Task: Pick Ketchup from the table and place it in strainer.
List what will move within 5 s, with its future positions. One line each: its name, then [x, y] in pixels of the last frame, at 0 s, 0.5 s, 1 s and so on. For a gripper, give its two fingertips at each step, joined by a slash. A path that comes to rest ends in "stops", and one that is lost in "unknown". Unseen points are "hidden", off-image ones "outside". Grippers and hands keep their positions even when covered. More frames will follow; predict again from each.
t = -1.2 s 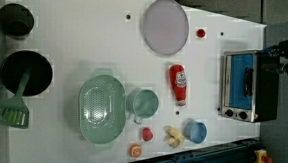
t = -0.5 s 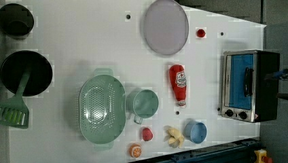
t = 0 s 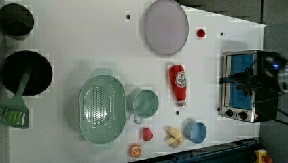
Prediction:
red ketchup bottle: [178, 84] [178, 84] [178, 84] [178, 84] [180, 83] [192, 81] [190, 86] [170, 95] [151, 104] [124, 110] [110, 109]
black robot gripper: [220, 81]/[237, 87] [200, 83]/[217, 84] [186, 84]/[203, 85] [175, 87]/[190, 88] [173, 88]/[186, 88] [185, 87]/[197, 87] [183, 93]/[196, 94] [162, 102]/[177, 104] [142, 112]/[158, 113] [113, 116]/[129, 118] [101, 112]/[117, 113]

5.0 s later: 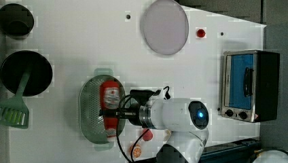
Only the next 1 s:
red ketchup bottle: [110, 109] [103, 107] [102, 107]
black robot gripper: [100, 113]/[116, 113] [108, 109]/[128, 110] [150, 92]/[171, 96]

